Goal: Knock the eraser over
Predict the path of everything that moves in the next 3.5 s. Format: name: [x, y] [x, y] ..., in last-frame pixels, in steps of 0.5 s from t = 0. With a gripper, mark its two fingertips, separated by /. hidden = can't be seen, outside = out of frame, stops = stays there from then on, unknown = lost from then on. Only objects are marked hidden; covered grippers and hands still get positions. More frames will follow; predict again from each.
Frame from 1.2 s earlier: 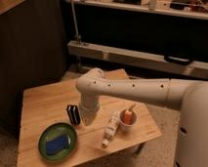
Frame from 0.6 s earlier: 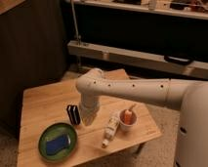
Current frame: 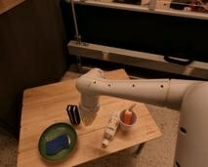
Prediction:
black and white striped eraser: [73, 115] [73, 115] [73, 115] [73, 115] [73, 115] [73, 115] [74, 112] [76, 108]
robot's right gripper: [89, 124]/[85, 125] [89, 124]/[85, 125] [88, 123]/[85, 125] [89, 121]/[86, 123] [89, 121]/[86, 123] [82, 122]/[80, 124] [72, 113]/[69, 115] [60, 98]/[58, 100]

